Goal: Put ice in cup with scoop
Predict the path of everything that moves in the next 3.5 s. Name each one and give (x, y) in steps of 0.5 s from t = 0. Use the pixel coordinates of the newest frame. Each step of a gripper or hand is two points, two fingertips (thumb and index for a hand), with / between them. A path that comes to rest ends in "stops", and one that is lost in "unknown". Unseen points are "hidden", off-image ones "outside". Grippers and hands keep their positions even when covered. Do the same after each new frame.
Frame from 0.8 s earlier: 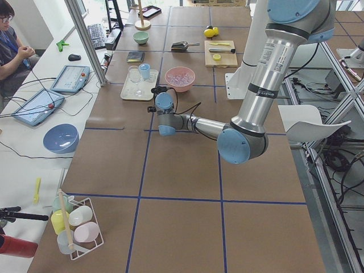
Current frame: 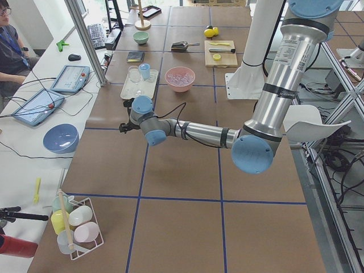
human hand on the left: (25, 51)/(29, 55) outside outside outside outside outside (15, 41)/(20, 40) (21, 43)/(27, 42)
robot's left gripper: (116, 142)/(134, 137) (115, 176)/(130, 162) (134, 201)/(143, 181) (147, 199)/(153, 178) stops

